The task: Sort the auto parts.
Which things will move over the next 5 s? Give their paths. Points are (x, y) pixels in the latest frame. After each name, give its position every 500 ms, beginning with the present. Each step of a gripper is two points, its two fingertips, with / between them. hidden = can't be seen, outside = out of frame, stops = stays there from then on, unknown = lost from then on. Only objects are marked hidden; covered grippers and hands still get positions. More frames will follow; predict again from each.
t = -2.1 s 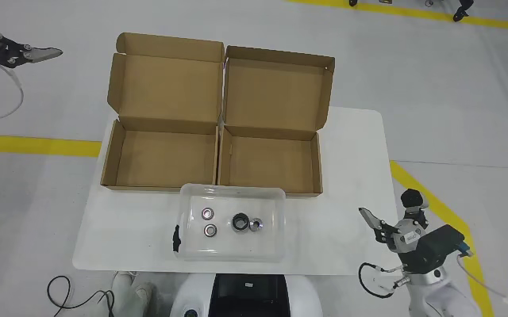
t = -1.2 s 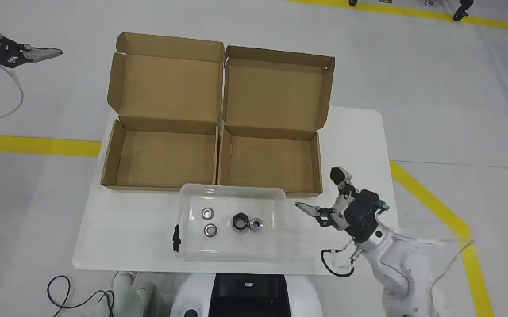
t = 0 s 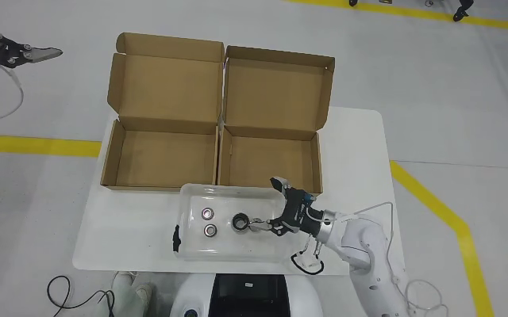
large dark metal sleeve: (240, 223) (240, 223) (240, 223) hidden (240, 223) (240, 223) (236, 220) (218, 215) (206, 189) (211, 145) (219, 107)
robot's right gripper: (250, 231)/(271, 179) (236, 243)/(247, 188) (231, 248)/(236, 200) (236, 248)/(242, 206) (237, 246)/(243, 206) (236, 242)/(240, 209) (232, 234)/(234, 217) (214, 232)/(216, 213) (200, 205)/(203, 185) (201, 162)/(206, 139) (215, 124)/(224, 95)

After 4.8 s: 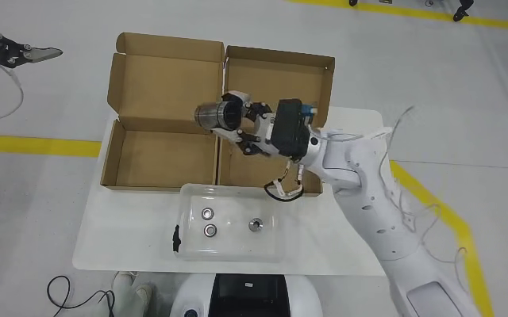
large dark metal sleeve: (218, 116) (221, 94) (222, 101) (229, 129) (237, 147) (241, 156) (243, 160) stops
robot's right gripper: (213, 134)/(220, 107) (216, 109)/(226, 76) (215, 116)/(224, 86) (220, 142)/(228, 123) (232, 162)/(239, 147) (234, 164)/(242, 152) (231, 170)/(244, 147) (226, 170)/(243, 134) (231, 221)/(239, 179) (246, 238)/(252, 206) (250, 244)/(257, 210)

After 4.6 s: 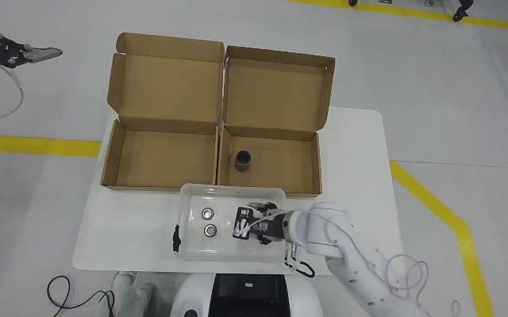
silver metal cylinder: hidden hidden (256, 225) (242, 226) (212, 211) (205, 178) (217, 142) (226, 115) (231, 102) (237, 115) (244, 135)
robot's right gripper: (248, 241)/(254, 206) (250, 245)/(257, 211) (251, 240)/(255, 219) (241, 231)/(242, 224) (203, 226)/(203, 218) (195, 187)/(196, 178) (207, 151)/(209, 140) (221, 121)/(224, 107) (222, 115)/(225, 98) (219, 133)/(222, 118) (228, 152)/(229, 141)

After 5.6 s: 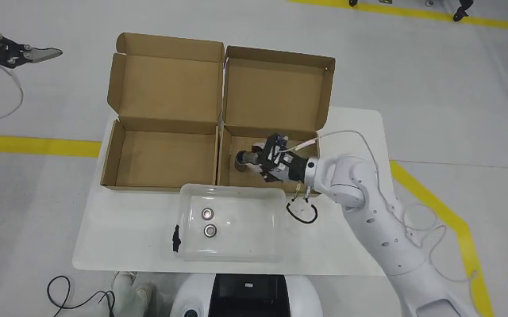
silver metal cylinder: (252, 158) (267, 163) (265, 165) stops
robot's right gripper: (247, 165)/(250, 158) (261, 166)/(265, 160) (261, 166)/(264, 161) (259, 169)/(263, 163) (251, 176)/(269, 150) (239, 170)/(255, 141) (215, 201)/(225, 162) (206, 225)/(213, 191) (207, 234)/(213, 206) (203, 231)/(210, 204) (202, 227)/(207, 204)

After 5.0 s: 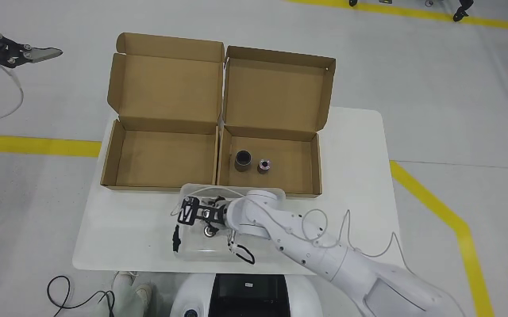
small roller bearing: (207, 214) (206, 212) (204, 206) (201, 194) (203, 160) (205, 122) (207, 83) (222, 59) (238, 55) (237, 75) (213, 121)
robot's right gripper: (202, 227)/(207, 204) (203, 215)/(204, 211) (199, 213)/(201, 209) (200, 202)/(201, 197) (196, 171)/(197, 166) (196, 134)/(198, 128) (202, 98)/(204, 91) (219, 70)/(222, 63) (237, 69)/(240, 61) (235, 84)/(238, 77) (212, 130)/(214, 125)

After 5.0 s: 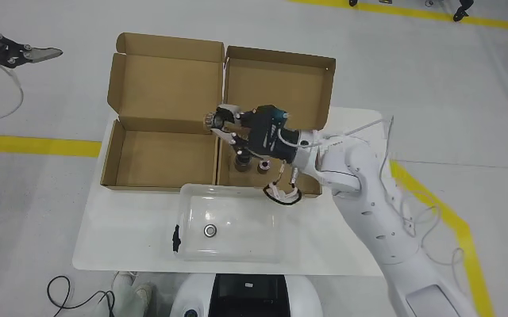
small roller bearing: (213, 121) (194, 151) (183, 162) (182, 168) (187, 169) stops
robot's right gripper: (212, 130)/(214, 125) (191, 159)/(192, 154) (180, 171)/(181, 167) (176, 172)/(177, 168) (179, 175)/(183, 162) (172, 163)/(177, 145) (159, 163)/(163, 142) (167, 173)/(171, 149) (201, 215)/(202, 187) (209, 235)/(211, 210) (209, 244)/(210, 221)

